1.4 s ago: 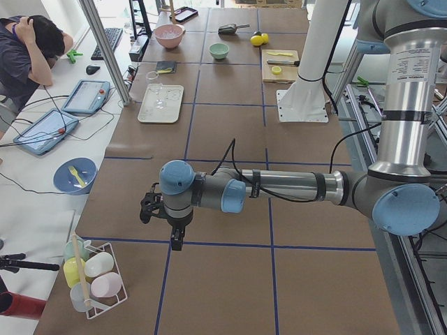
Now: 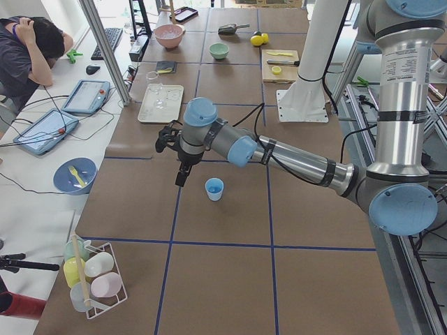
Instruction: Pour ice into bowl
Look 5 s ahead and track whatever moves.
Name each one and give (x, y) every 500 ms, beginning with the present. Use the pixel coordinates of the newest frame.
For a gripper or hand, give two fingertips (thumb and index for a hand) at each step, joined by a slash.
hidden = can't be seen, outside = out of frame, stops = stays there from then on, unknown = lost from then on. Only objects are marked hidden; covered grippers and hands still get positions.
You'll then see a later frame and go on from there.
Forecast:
green bowl: (219, 51) (219, 51) (219, 51) (219, 51) (219, 51) (220, 50) (217, 50) (210, 51) (215, 70) (218, 89) (219, 107)
robot's left gripper: (180, 186)/(189, 166) (200, 178)/(206, 159) (206, 179)/(211, 160) (207, 179)/(212, 160) (209, 179)/(213, 160) (214, 178)/(216, 160) (219, 179)/(222, 161) (227, 184)/(228, 166) (235, 195)/(234, 177) (229, 196)/(228, 179) (225, 199)/(224, 182)
robot's right gripper: (214, 9)/(214, 5) (212, 22)/(213, 18) (216, 40)/(218, 36) (221, 49)/(222, 44) (222, 51)/(223, 47) (223, 50)/(223, 50) (220, 47)/(220, 47) (215, 52)/(215, 51) (218, 67)/(218, 66) (225, 88)/(225, 88) (225, 106)/(226, 105)

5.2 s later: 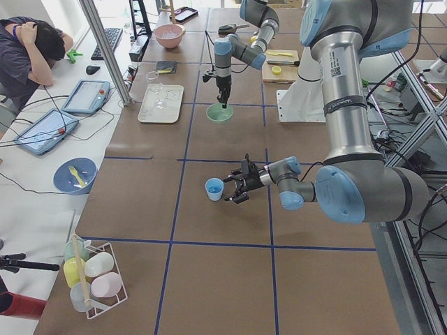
light blue cup: (214, 189) (214, 189) (214, 189) (214, 189) (214, 189) (214, 189) (213, 186) (210, 181) (208, 176) (206, 164) (205, 148)
green bowl: (219, 113) (218, 116) (217, 120) stops
robot's left gripper: (224, 199)/(224, 182) (223, 198)/(223, 182) (222, 198)/(222, 182) (219, 199)/(219, 183) (215, 198)/(215, 181) (212, 199)/(212, 183) (210, 200)/(210, 184) (209, 199)/(209, 185) (205, 192)/(205, 181) (201, 167)/(203, 157) (200, 143)/(204, 136)
robot's right gripper: (225, 110)/(225, 109) (221, 114)/(222, 114) (221, 116)/(222, 115) (218, 118)/(222, 112) (218, 118)/(224, 110) (217, 115)/(223, 107) (215, 98)/(220, 89) (213, 89)/(217, 80) (212, 85)/(216, 76) (217, 74)/(220, 66) (218, 71)/(220, 64)

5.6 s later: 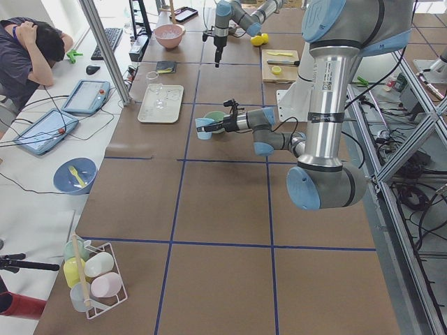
light blue cup: (204, 128) (210, 123) (212, 120) (214, 119) (214, 119) (214, 119) (214, 119) (215, 120) (215, 120) (215, 125) (215, 131)
robot's left gripper: (198, 130)/(202, 128) (203, 123)/(207, 125) (207, 115)/(212, 122) (207, 114)/(212, 124) (207, 115)/(212, 126) (207, 115)/(211, 126) (207, 115)/(211, 127) (207, 114)/(211, 126) (208, 116)/(211, 126) (209, 118)/(213, 123) (209, 120)/(212, 119)

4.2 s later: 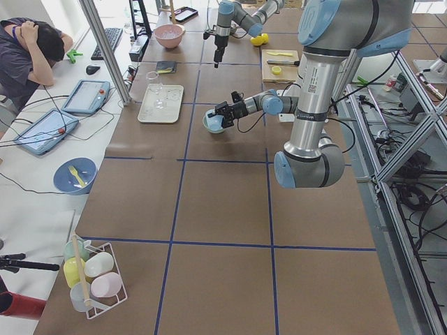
light blue cup: (215, 121) (215, 127) (215, 134) (215, 142) (212, 157) (210, 172) (208, 183) (209, 187) (211, 187) (214, 187) (216, 187)
hand on the left: (38, 27)/(35, 22) (40, 26)/(39, 23) (41, 26)/(44, 24) (42, 25)/(47, 25) (42, 27)/(47, 26) (42, 28)/(47, 27) (44, 29)/(49, 28) (49, 31)/(53, 29) (46, 34)/(45, 32) (44, 37)/(36, 35) (43, 38)/(32, 36)
robot's left gripper: (208, 118)/(212, 126) (209, 117)/(212, 120) (209, 127)/(212, 124) (209, 149)/(212, 142) (203, 173)/(206, 164) (204, 185)/(206, 173) (205, 194)/(206, 182) (206, 196)/(207, 183) (209, 196)/(212, 179) (211, 194)/(214, 177) (215, 189)/(218, 172)
robot's right gripper: (217, 69)/(221, 64) (218, 70)/(221, 65) (219, 71)/(223, 66) (220, 77)/(224, 71) (220, 89)/(224, 83) (220, 98)/(225, 91) (222, 103)/(226, 97) (223, 105)/(227, 99) (225, 107)/(229, 100) (226, 108)/(230, 101) (226, 113)/(230, 105)

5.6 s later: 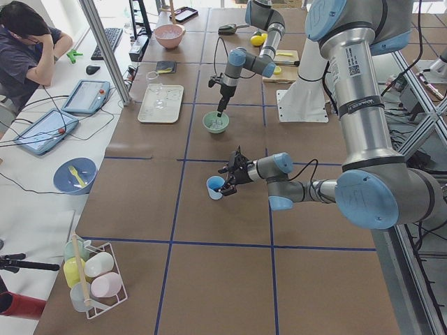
green bowl: (216, 122) (216, 122) (215, 123) (214, 124) (214, 111) (214, 90) (214, 69) (215, 55) (215, 42) (217, 42) (220, 44)
clear ice cubes: (217, 124) (217, 124) (216, 125) (215, 127) (215, 113) (215, 92) (215, 71) (215, 57) (216, 44) (218, 44) (221, 45)
robot's left gripper: (215, 190)/(219, 173) (213, 187)/(217, 170) (208, 185)/(213, 168) (203, 187)/(209, 169) (199, 193)/(206, 175) (180, 196)/(191, 179) (168, 200)/(181, 183) (183, 214)/(192, 193) (191, 227)/(200, 205) stops
robot's right gripper: (220, 118)/(224, 111) (218, 120)/(222, 113) (217, 122)/(222, 115) (217, 121)/(218, 118) (216, 116)/(216, 116) (218, 94)/(218, 93) (217, 66)/(217, 65) (213, 46)/(213, 46) (216, 39)/(216, 38) (219, 40)/(219, 40) (223, 41)/(223, 38)

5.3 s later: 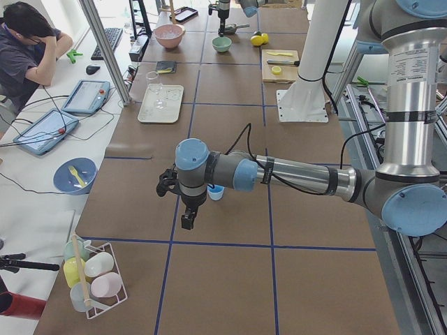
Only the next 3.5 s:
hand on the left: (45, 40)/(36, 36) (56, 41)/(53, 40) (67, 42)/(71, 43) (75, 48)/(82, 48) (78, 56)/(85, 52) stops
robot's left gripper: (191, 226)/(200, 204) (191, 226)/(200, 204) (192, 228)/(201, 206) (194, 236)/(202, 213) (198, 242)/(203, 217) stops
robot's right gripper: (223, 39)/(223, 33) (223, 22)/(222, 16) (225, 10)/(224, 5) (226, 7)/(224, 2) stops

